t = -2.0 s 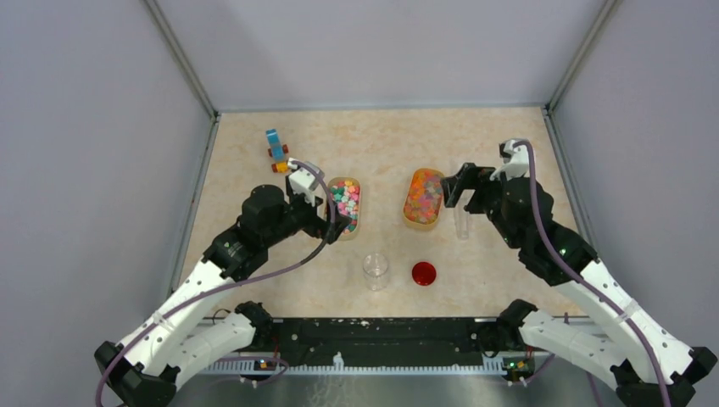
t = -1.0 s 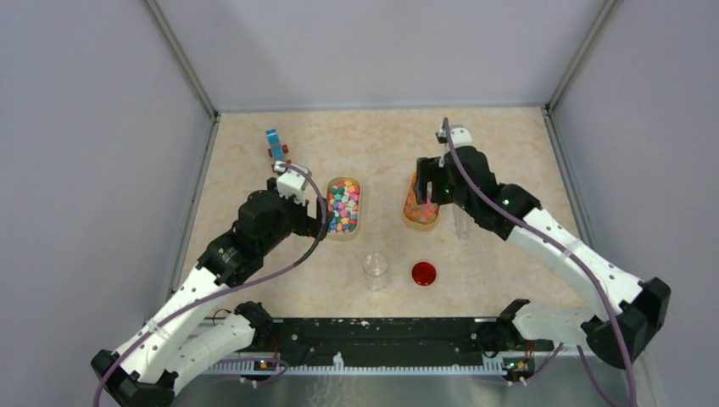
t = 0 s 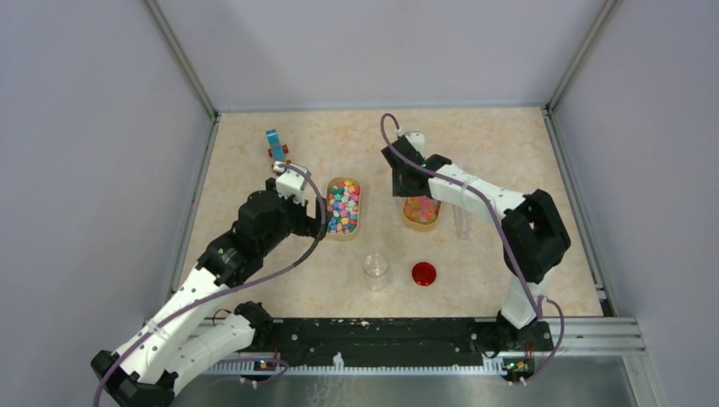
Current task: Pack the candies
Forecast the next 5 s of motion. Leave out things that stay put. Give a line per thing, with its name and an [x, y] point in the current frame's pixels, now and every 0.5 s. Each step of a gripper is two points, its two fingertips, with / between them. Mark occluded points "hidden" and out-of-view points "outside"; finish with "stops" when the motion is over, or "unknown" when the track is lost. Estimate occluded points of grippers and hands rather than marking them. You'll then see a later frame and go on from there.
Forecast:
tray of multicolored candies: [344, 207] [344, 207] [344, 207] [344, 207] [344, 207] [343, 207] [343, 208] [342, 210] [342, 211] [352, 210] [364, 208]
robot's right gripper: [400, 190]/[410, 190] [403, 194]/[411, 194] [406, 195]/[407, 195] [400, 198]/[400, 198] [390, 199]/[396, 199] [366, 189]/[375, 188] [354, 204]/[362, 202] [352, 208]/[360, 206] [358, 211]/[358, 211] [365, 209]/[365, 209] [386, 206]/[386, 206]

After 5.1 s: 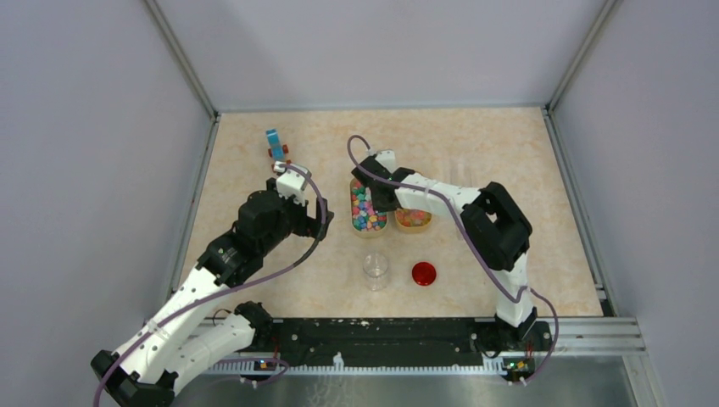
clear plastic scoop: [461, 199] [461, 199] [461, 199] [461, 199] [461, 199] [461, 199] [462, 199] [464, 197] [456, 186] [414, 193] [388, 223]
robot's left gripper: [300, 200]/[331, 213] [300, 200]/[331, 213] [301, 201]/[332, 214] [302, 201]/[333, 214] [302, 201]/[334, 215] [303, 202]/[334, 215] [303, 202]/[334, 215] [303, 202]/[334, 215] [303, 202]/[334, 215] [307, 201]/[337, 215] [331, 207]/[355, 219]
robot's right gripper: [386, 205]/[386, 205] [381, 190]/[392, 189] [412, 192]/[432, 191] [447, 212]/[472, 212] [452, 211]/[476, 215] [451, 212]/[470, 214] [455, 208]/[467, 209] [459, 211]/[466, 211] [450, 191]/[457, 191] [420, 209]/[427, 205] [411, 242]/[415, 235]

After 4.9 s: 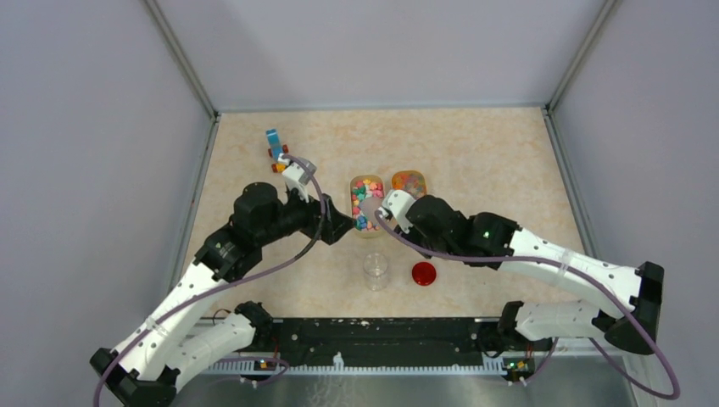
clear plastic scoop: [389, 221] [384, 236] [378, 243] [371, 244] [370, 244] [376, 247] [380, 251] [378, 251] [382, 248] [399, 235] [426, 219]
robot's left gripper: [329, 208]/[354, 220] [330, 214]/[347, 219] [338, 228]/[348, 233] [341, 232]/[345, 234] [342, 235]/[342, 235] [342, 240]/[342, 240] [342, 242]/[342, 242] [342, 242]/[342, 242] [341, 243]/[345, 245] [327, 224]/[341, 232] [317, 222]/[337, 234]
robot's right gripper: [413, 239]/[417, 232] [411, 248]/[413, 240] [398, 245]/[400, 237] [395, 248]/[397, 239] [394, 250]/[395, 241] [394, 257]/[396, 240] [388, 259]/[390, 242] [384, 254]/[385, 246] [385, 255]/[387, 246] [401, 241]/[405, 233] [427, 223]/[433, 217]

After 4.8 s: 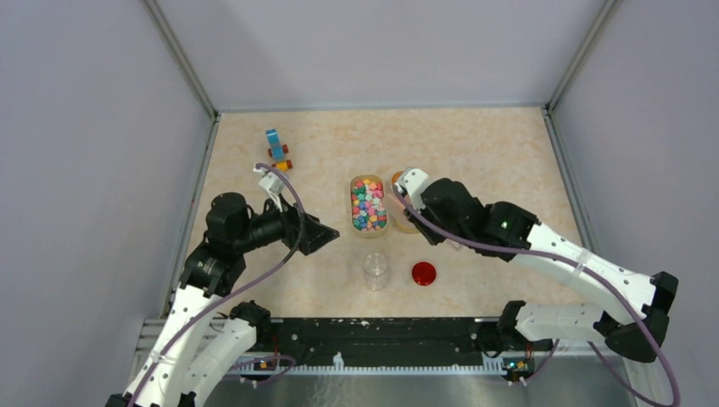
clear plastic scoop: [421, 219] [437, 217] [432, 215] [425, 210] [419, 207] [419, 209] [418, 209] [419, 210] [422, 212] [423, 214] [428, 216]
robot's left gripper: [319, 220]/[338, 231] [317, 226]/[336, 238] [316, 231]/[335, 244] stops
robot's right gripper: [419, 224]/[424, 218] [439, 229]/[445, 225] [436, 228]/[443, 225] [430, 226]/[436, 223] [424, 223]/[430, 220] [418, 220]/[424, 217] [416, 217]/[422, 214] [415, 217]/[421, 215] [421, 216]/[428, 214] stops

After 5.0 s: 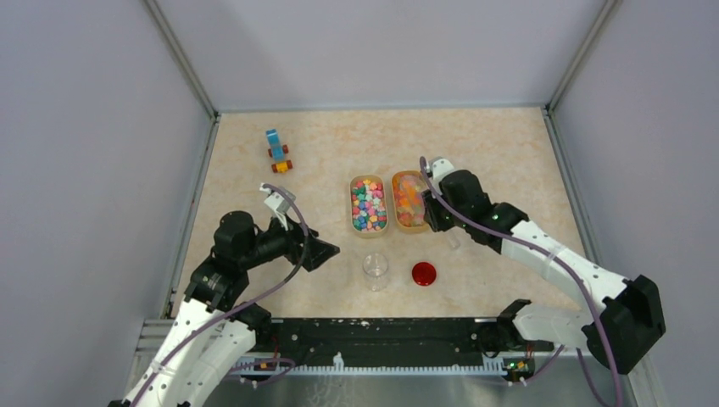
clear plastic scoop: [428, 216] [417, 226] [415, 247] [422, 262] [418, 261] [414, 261] [410, 261] [405, 258] [401, 258] [399, 256] [385, 251]
portion of orange candies: [413, 201] [397, 217] [391, 245] [396, 264] [394, 262] [391, 264] [388, 266] [381, 271] [377, 279] stops
robot's right gripper: [426, 216]/[432, 213] [416, 228]/[421, 222] [421, 255]/[423, 247] [429, 267]/[430, 259] [430, 268]/[430, 259] [429, 265]/[429, 257] [428, 265]/[429, 256] [428, 261]/[428, 253] [429, 260]/[428, 251] [425, 256]/[424, 248] [400, 255]/[400, 246]

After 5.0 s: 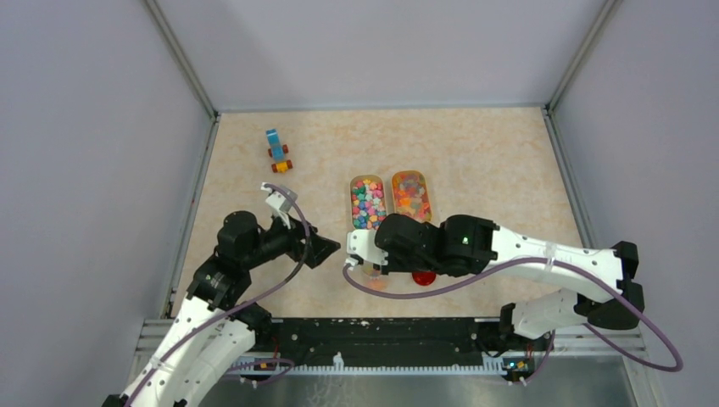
clear plastic scoop: [384, 251] [376, 248] [382, 252] [385, 246] [409, 231] [424, 224] [430, 221] [429, 214] [422, 208] stops
robot's right gripper: [399, 255]/[399, 247] [386, 255]/[386, 247] [388, 261]/[388, 252] [393, 255]/[395, 246] [410, 245]/[414, 238] [428, 234]/[434, 228] [433, 234]/[439, 229] [432, 230]/[438, 226] [427, 226]/[434, 222] [423, 224]/[429, 220] [420, 221]/[426, 218]

